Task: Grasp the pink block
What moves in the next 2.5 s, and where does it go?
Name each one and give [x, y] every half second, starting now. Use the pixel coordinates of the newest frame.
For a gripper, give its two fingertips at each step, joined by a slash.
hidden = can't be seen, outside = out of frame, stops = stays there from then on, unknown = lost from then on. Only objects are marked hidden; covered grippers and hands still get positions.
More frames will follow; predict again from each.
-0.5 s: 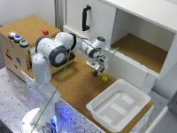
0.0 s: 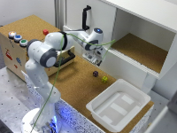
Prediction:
gripper: [97, 62]/[90, 57] [85, 49]/[76, 45] [69, 35]/[59, 35] [59, 24]/[50, 27] [53, 23]/[46, 27] [51, 25]/[45, 29]

